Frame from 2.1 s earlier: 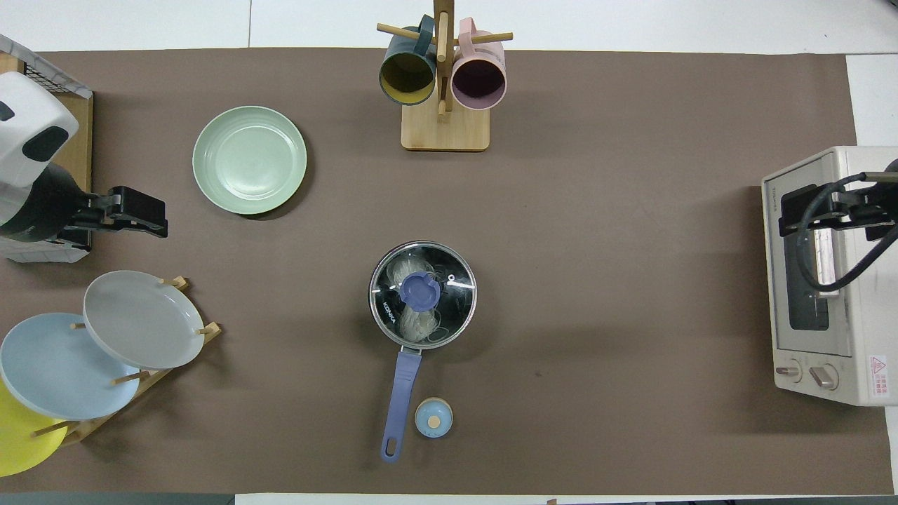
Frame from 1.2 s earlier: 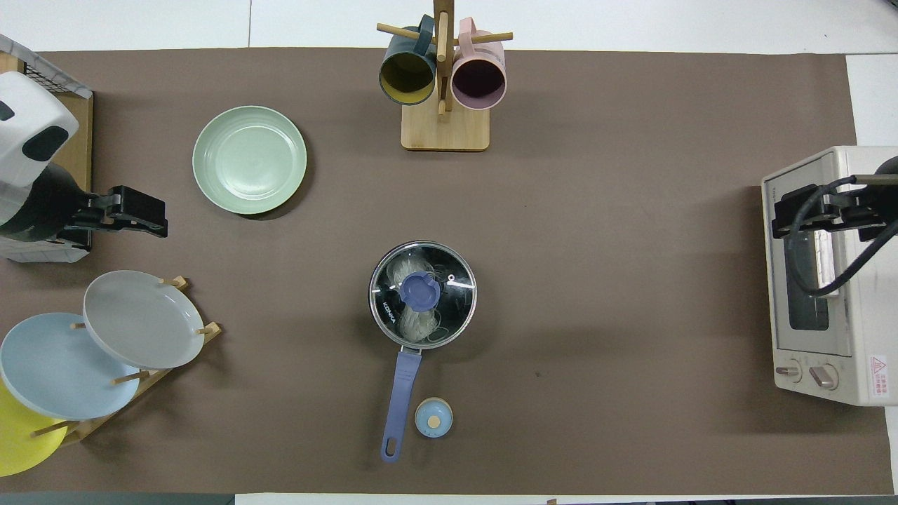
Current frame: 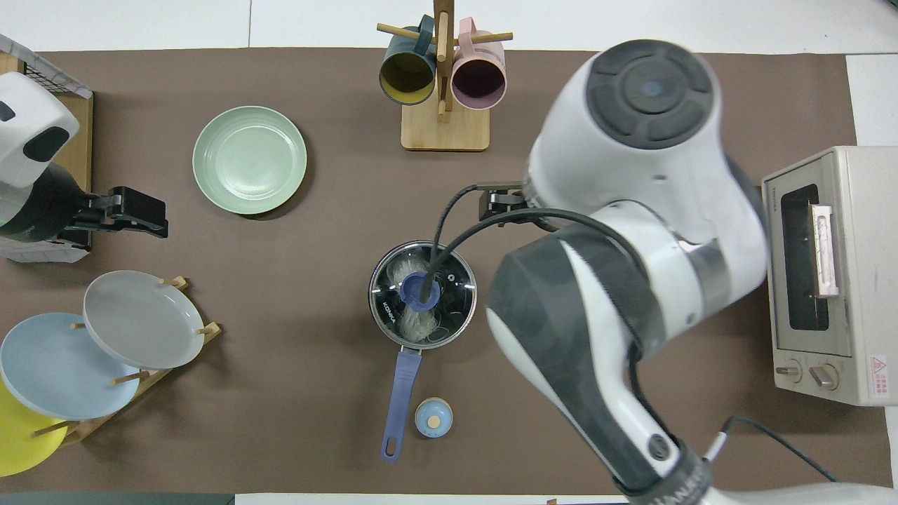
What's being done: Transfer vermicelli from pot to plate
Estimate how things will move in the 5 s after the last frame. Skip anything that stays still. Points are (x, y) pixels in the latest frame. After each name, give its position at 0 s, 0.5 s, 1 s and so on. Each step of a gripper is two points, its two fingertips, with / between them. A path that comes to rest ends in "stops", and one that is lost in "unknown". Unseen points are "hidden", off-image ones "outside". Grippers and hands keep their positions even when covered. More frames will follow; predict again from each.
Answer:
glass lid with blue knob: (422, 293) (422, 293) (422, 293) (422, 293) (422, 293) (422, 293) (422, 293) (422, 292) (434, 281) (498, 251) (593, 225)
robot's left gripper: (158, 226)/(83, 234) (157, 226)/(82, 234) (151, 225)/(75, 234) (151, 223)/(76, 232) (153, 223)/(78, 232) (152, 219)/(77, 228) (164, 217)/(89, 224) (195, 223)/(121, 226) (202, 224)/(128, 226) (204, 224)/(130, 226) (327, 243)/(261, 250)
robot's right gripper: (570, 220)/(501, 218) (474, 251)/(409, 247) (417, 281)/(358, 280) (431, 279)/(374, 280) (441, 286)/(385, 292) (440, 293)/(385, 301) (438, 295)/(392, 302) (438, 295)/(400, 301) (444, 281)/(404, 285) (533, 232)/(492, 239) (620, 216)/(582, 226)

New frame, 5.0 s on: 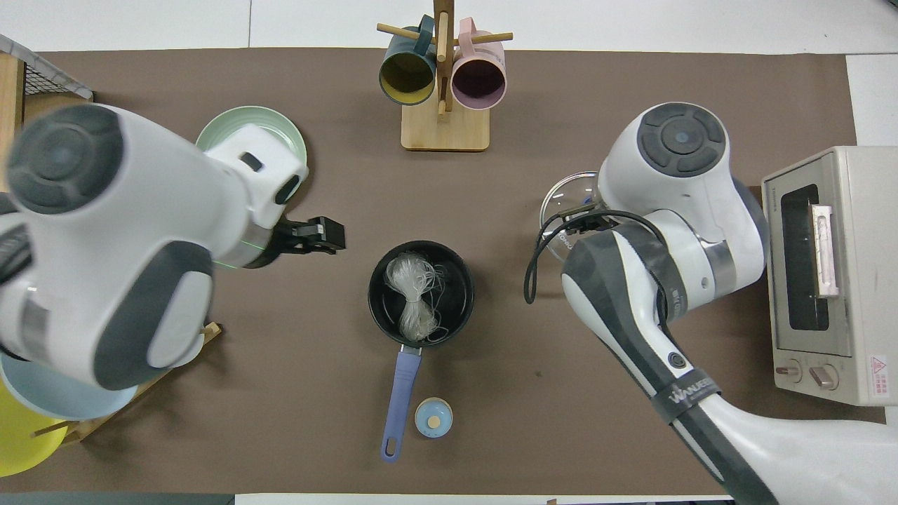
glass lid with blue knob: (592, 224) (616, 233) (612, 241) stops
white vermicelli bundle: (414, 296) (414, 296) (414, 296) (416, 296) (417, 293) (343, 243) (246, 182) (237, 155) (254, 162) stops
robot's left gripper: (317, 240)/(251, 247) (441, 284)/(386, 292) (450, 292)/(399, 300) (447, 293)/(403, 298) (425, 290)/(413, 291) (376, 257)/(362, 259) (233, 170)/(219, 173) (237, 153)/(225, 154) (254, 158)/(243, 158) (240, 147)/(192, 150) (149, 177)/(79, 183)
robot's right gripper: (617, 216)/(579, 226) (640, 226)/(605, 235) (636, 238)/(602, 248) (646, 241)/(613, 250) (666, 230)/(613, 243) (722, 206)/(657, 218) (799, 232)/(724, 238) (817, 230)/(739, 235) (835, 234)/(757, 236) (858, 246)/(776, 247) (849, 244)/(769, 245)

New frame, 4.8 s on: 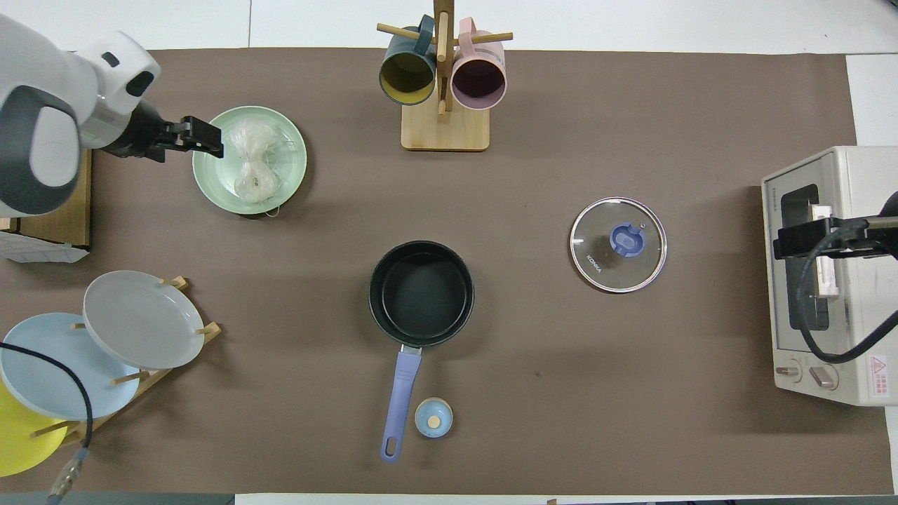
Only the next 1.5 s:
robot's left gripper: (175, 161)/(111, 166) (129, 223)/(54, 230) (126, 238)/(50, 245) (121, 241)/(43, 248)

